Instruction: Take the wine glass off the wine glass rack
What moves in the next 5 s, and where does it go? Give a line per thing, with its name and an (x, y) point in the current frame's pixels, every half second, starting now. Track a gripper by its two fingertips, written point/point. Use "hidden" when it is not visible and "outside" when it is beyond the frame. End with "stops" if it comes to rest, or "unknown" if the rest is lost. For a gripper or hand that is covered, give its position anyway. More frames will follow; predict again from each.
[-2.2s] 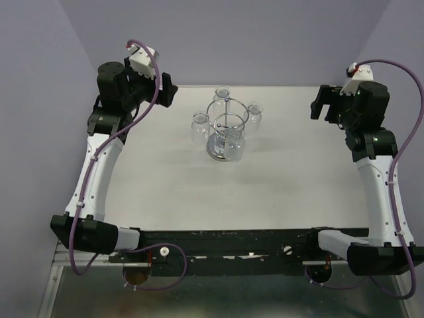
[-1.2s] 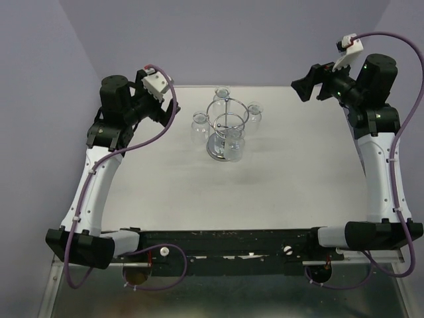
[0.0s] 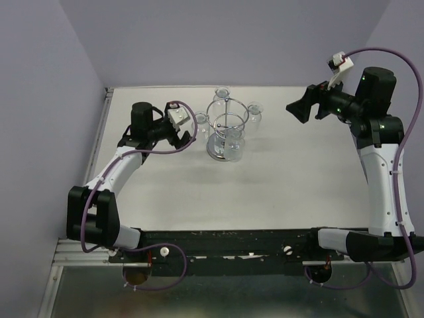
clear wine glass: (201, 127) (201, 127) (201, 128) (202, 127) (202, 127) (202, 127) (200, 126) (197, 123) (190, 125) (179, 116) (171, 116)
robot's left gripper: (185, 119)/(196, 138) (191, 118)/(201, 136) (198, 119)/(206, 136) (202, 120)/(210, 137) (202, 122)/(210, 136) (202, 121)/(209, 134) (201, 120)/(209, 133) (198, 116)/(207, 130) (191, 118)/(200, 133) (176, 116)/(188, 128) (160, 108)/(175, 114)
robot's right gripper: (288, 106)/(307, 96) (291, 112)/(311, 102) (290, 114)/(310, 104) (289, 115)/(309, 105) (289, 116)/(308, 106) (288, 119)/(307, 110) (287, 119)/(306, 111) (286, 119)/(305, 110) (285, 119)/(302, 111) (290, 111)/(310, 101) (243, 133)/(257, 108)

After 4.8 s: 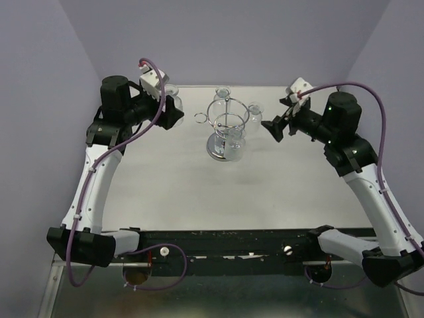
clear wine glass: (172, 105) (168, 137) (166, 151) (166, 160) (165, 162) (164, 161) (175, 149) (226, 90) (297, 69) (314, 89) (305, 109)
robot's left gripper: (168, 101)/(183, 112) (167, 137)/(172, 129) (171, 156)/(168, 140) (172, 163)/(169, 147) (173, 165)/(170, 149) (173, 166)/(170, 149) (172, 166)/(168, 145) (159, 154)/(164, 140) (136, 139)/(153, 135) (135, 137)/(153, 137) (145, 142)/(162, 148)
robot's right gripper: (261, 121)/(278, 101) (216, 140)/(225, 115) (191, 161)/(195, 141) (181, 159)/(184, 146) (172, 157)/(174, 150) (172, 152)/(173, 150) (177, 148)/(177, 148) (230, 89)/(230, 89) (324, 64)/(324, 64) (319, 85)/(319, 85) (315, 105)/(315, 105)

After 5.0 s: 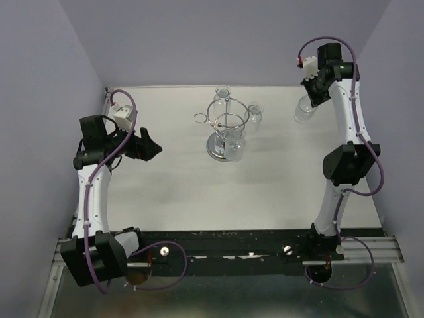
clear wine glass: (305, 109) (312, 116) (316, 121) (312, 123) (309, 125) stops
robot's left gripper: (145, 142)/(162, 147) (159, 150)/(173, 157) (166, 160)/(179, 167) (165, 163)/(179, 171) (164, 163)/(179, 171) (164, 162)/(178, 170) (160, 147)/(177, 157) (144, 100)/(167, 114) (157, 91)/(175, 107) (196, 137)/(206, 158) (218, 139)/(225, 161)
robot's right gripper: (315, 105)/(315, 105) (323, 114)/(323, 114) (326, 118)/(326, 118) (321, 120)/(321, 120) (318, 123)/(319, 122) (317, 123)/(321, 122) (321, 111)/(339, 107) (320, 83)/(342, 78) (300, 99)/(318, 90) (301, 118)/(321, 103) (299, 127)/(318, 115)

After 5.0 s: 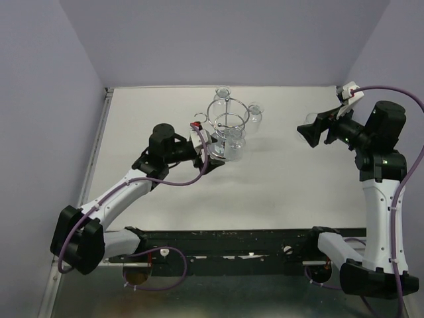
robot's left gripper: (218, 140)/(225, 162) (222, 137)/(231, 158) (226, 135)/(236, 155) (231, 137)/(240, 156) (235, 136)/(244, 156) (236, 135)/(246, 154) (236, 136)/(245, 152) (235, 136)/(244, 152) (235, 135)/(243, 152) (233, 132)/(244, 146) (235, 138)/(244, 155)

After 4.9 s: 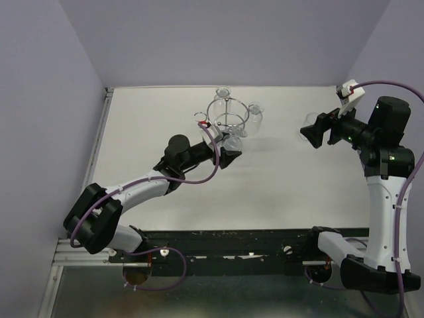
clear wine glass: (233, 142) (235, 146) (224, 151) (195, 146) (167, 141) (150, 141) (148, 143) (148, 143) (147, 143) (161, 124) (184, 92)
robot's left gripper: (232, 136)/(242, 152) (236, 140)/(245, 157) (225, 144)/(232, 164) (176, 90)/(193, 103) (154, 132)/(161, 122) (149, 142)/(149, 126) (149, 145)/(148, 128) (149, 146)/(148, 129) (149, 145)/(147, 129) (147, 145)/(146, 124) (140, 133)/(143, 115)
robot's right gripper: (302, 129)/(321, 117) (302, 131)/(321, 120) (301, 128)/(320, 118) (266, 108)/(282, 88) (196, 146)/(201, 122) (165, 141)/(170, 124) (156, 138)/(162, 124) (155, 145)/(160, 132) (151, 139)/(152, 136) (156, 131)/(156, 131) (186, 89)/(186, 89)

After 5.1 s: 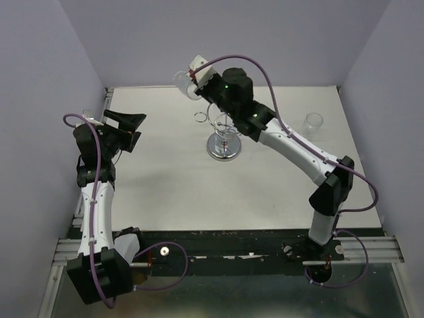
clear wine glass: (189, 86) (303, 64) (335, 118) (331, 131) (331, 129) (329, 131) stops
robot's left gripper: (139, 132)/(144, 114) (144, 123)/(150, 107) (149, 123)/(155, 108) (147, 125)/(155, 111) (143, 123)/(155, 111) (140, 117)/(153, 107) (140, 113)/(153, 104) (170, 106)/(187, 114) (176, 110)/(192, 126) (193, 105)/(206, 125) (187, 93)/(203, 113)
robot's right gripper: (199, 78)/(199, 78) (312, 58)/(312, 58) (346, 113)/(346, 113) (342, 127)/(342, 127) (342, 124)/(342, 124) (340, 126)/(340, 126) (332, 128)/(345, 126) (318, 102)/(336, 95) (285, 126)/(293, 108) (281, 119)/(288, 105) (275, 122)/(280, 109)

